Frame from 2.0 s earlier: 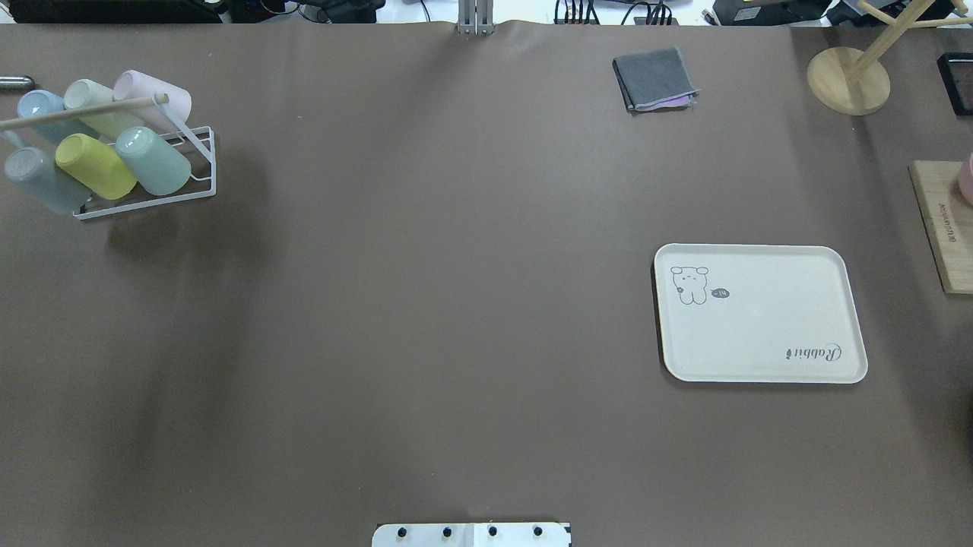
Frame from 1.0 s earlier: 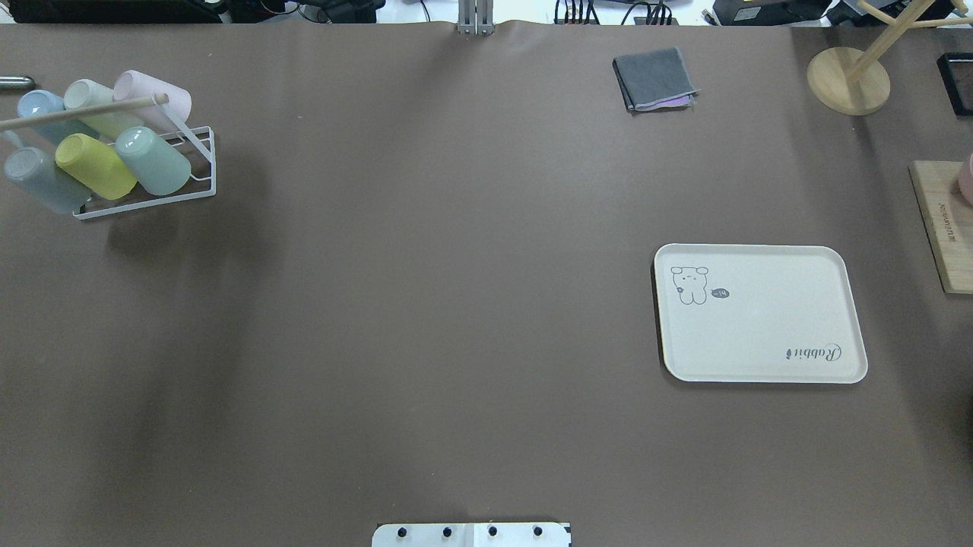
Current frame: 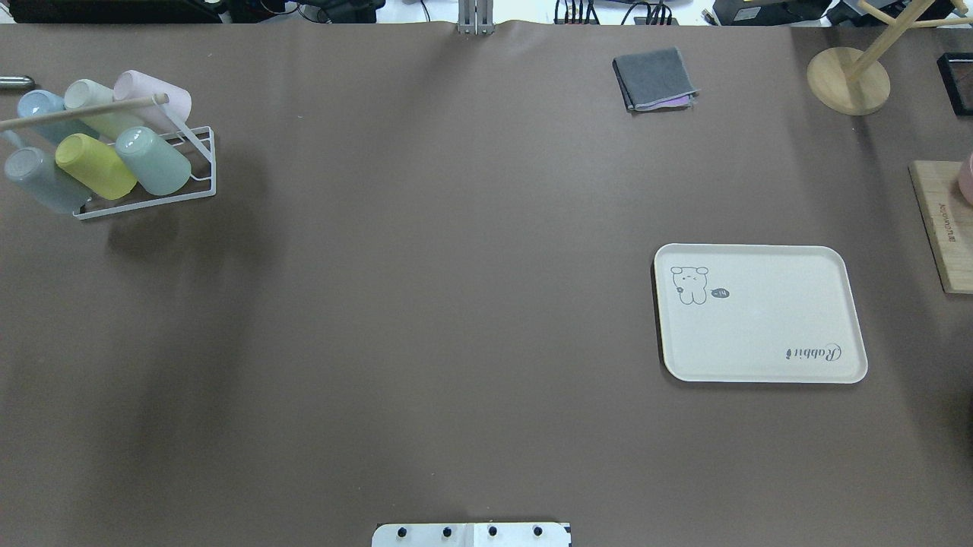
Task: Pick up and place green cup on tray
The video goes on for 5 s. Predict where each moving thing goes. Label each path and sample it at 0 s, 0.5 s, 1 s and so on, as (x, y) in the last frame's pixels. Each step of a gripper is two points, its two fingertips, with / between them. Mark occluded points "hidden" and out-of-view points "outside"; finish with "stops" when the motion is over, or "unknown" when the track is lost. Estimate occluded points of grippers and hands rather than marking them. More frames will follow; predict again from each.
robot's left gripper: outside outside outside outside outside outside outside outside (21, 54)/(38, 128) (97, 64)/(77, 128) (153, 102)/(105, 146)
robot's right gripper: outside outside outside outside outside (948, 242)/outside (883, 245)/(932, 246) (847, 246)/(900, 253) (836, 262)/(889, 270) (828, 274)/(878, 281) (823, 289)/(867, 294)

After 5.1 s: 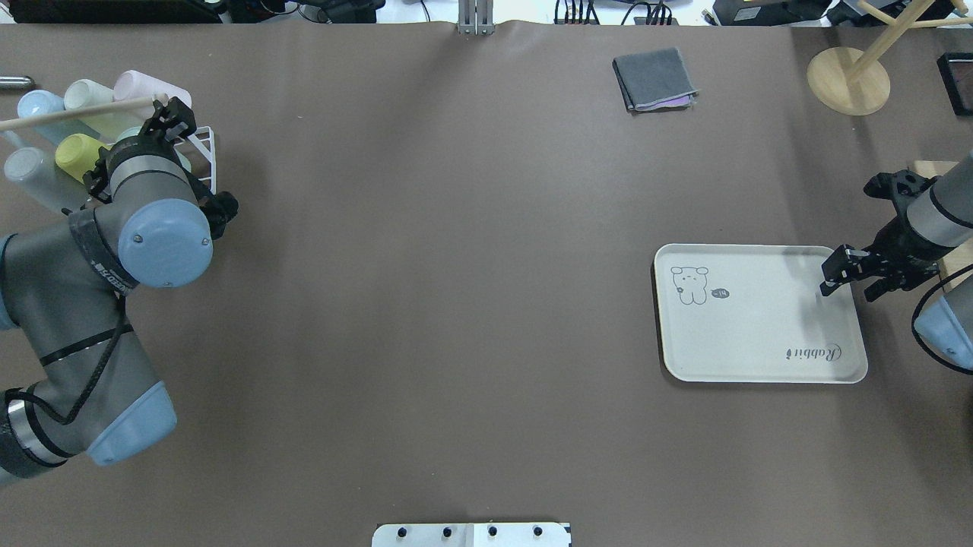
white rabbit tray: (759, 313) (759, 313) (759, 313) (753, 305) (738, 308) (689, 296) (542, 253) (493, 270) (477, 292) stops
robot's left gripper: (159, 108)/(108, 150) (171, 140)/(112, 170) (165, 158)/(105, 183) (178, 159)/(119, 181) (186, 152)/(126, 172) (189, 153)/(131, 170) (187, 155)/(129, 172) (187, 158)/(130, 174) (185, 155)/(140, 169) (183, 154)/(142, 166) (183, 149)/(141, 161)
robot's right gripper: (824, 291)/(867, 296) (839, 303)/(863, 306) (841, 304)/(860, 306) (848, 307)/(851, 307) (829, 297)/(831, 297) (761, 257)/(763, 257) (644, 237)/(647, 237) (580, 245)/(582, 245) (562, 271)/(564, 271) (571, 286)/(574, 286) (574, 285)/(577, 285)

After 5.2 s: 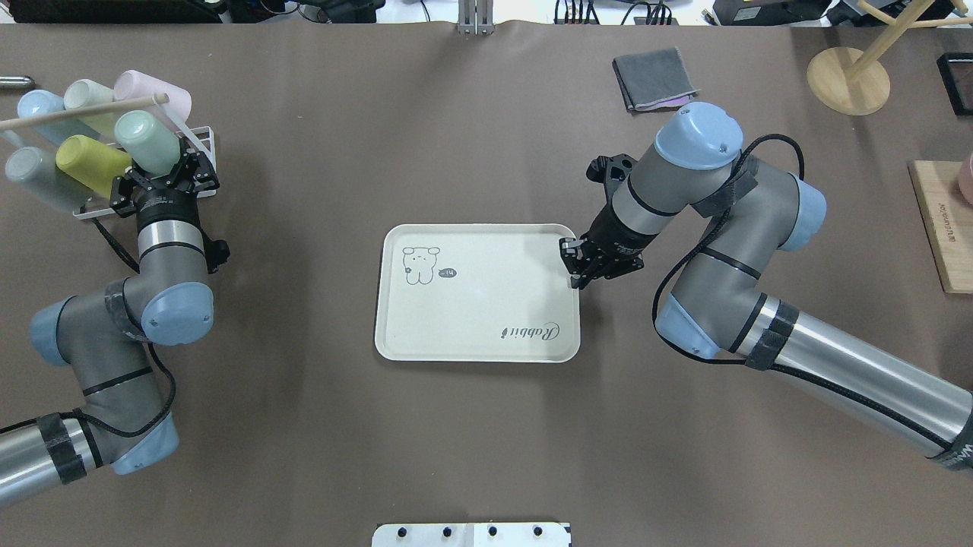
green cup: (148, 143) (141, 137) (130, 134) (119, 124) (110, 108) (110, 87) (122, 73) (151, 73) (198, 84) (251, 111) (315, 139)
robot's left gripper: (183, 144)/(140, 156) (179, 137)/(136, 148) (167, 135)/(123, 146) (159, 126)/(114, 137) (150, 111)/(102, 122) (150, 92)/(100, 102) (171, 74)/(126, 86) (188, 58)/(155, 78) (240, 78)/(222, 107) (293, 97)/(290, 135) (355, 118)/(363, 160)
robot's right gripper: (575, 284)/(578, 284) (576, 285)/(578, 285) (566, 284)/(587, 287) (569, 268)/(608, 274) (637, 214)/(684, 220) (759, 174)/(822, 175) (936, 187)/outside outside outside outside outside

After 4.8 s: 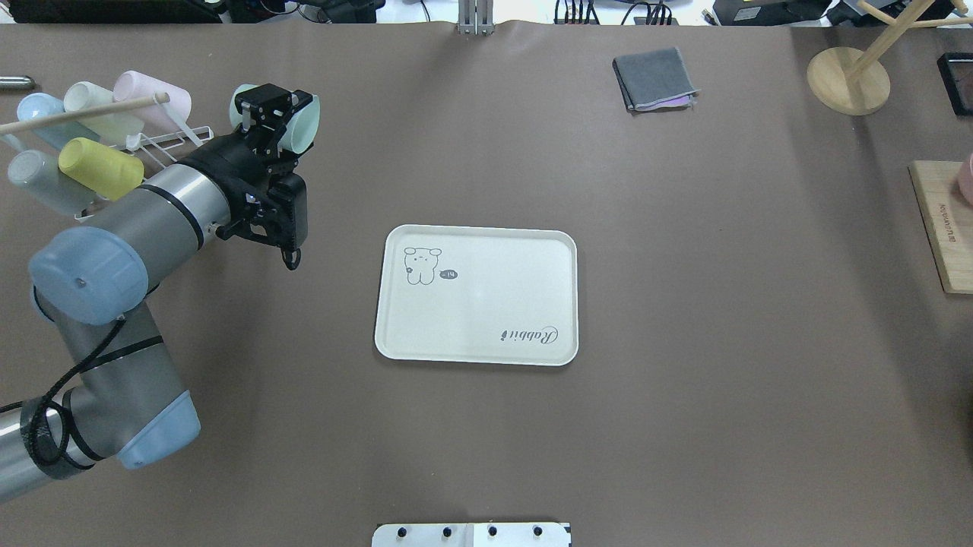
green cup: (275, 117) (371, 170) (416, 191) (458, 209) (481, 218) (485, 223) (491, 228) (497, 231) (495, 245) (494, 255) (494, 263)
robot's left gripper: (329, 104)/(333, 146) (388, 145)/(401, 185) (430, 175)/(451, 211) (461, 191)/(487, 220) (482, 195)/(509, 223) (486, 201)/(512, 229) (491, 204)/(516, 231) (496, 209)/(521, 238) (494, 222)/(517, 251) (497, 234)/(519, 264) (495, 241)/(516, 270)

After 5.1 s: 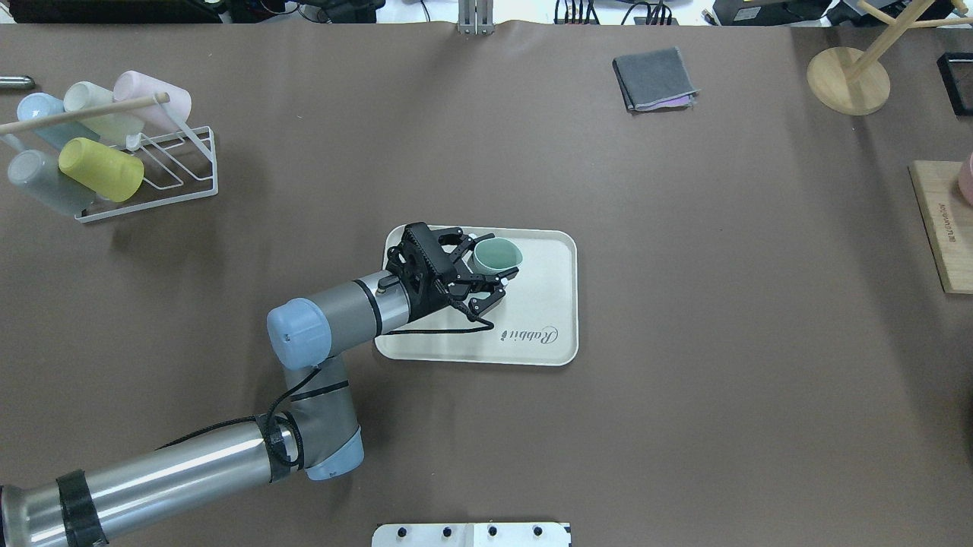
green cup: (494, 264) (489, 267) (476, 272) (470, 277) stops
robot's left gripper: (495, 241)/(515, 271) (488, 241)/(512, 276) (472, 238)/(503, 283) (462, 239)/(493, 285) (460, 232)/(493, 279) (443, 190)/(481, 237) (383, 150)/(426, 195) (311, 121)/(357, 166) (249, 82)/(296, 131) (155, 59)/(209, 102) (35, 71)/(95, 100)

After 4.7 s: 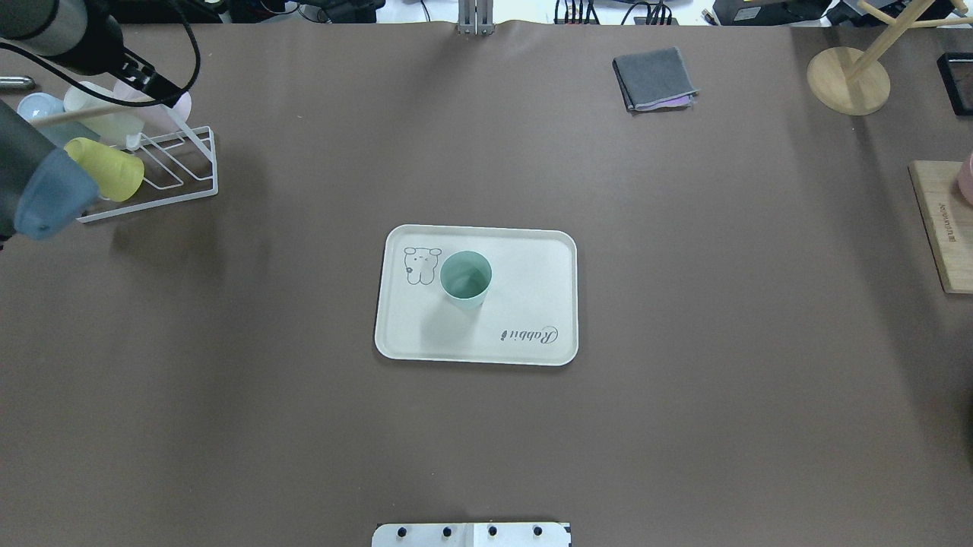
robot's left gripper: (122, 61)/(177, 100) outside/(48, 98) outside outside outside outside outside outside stops

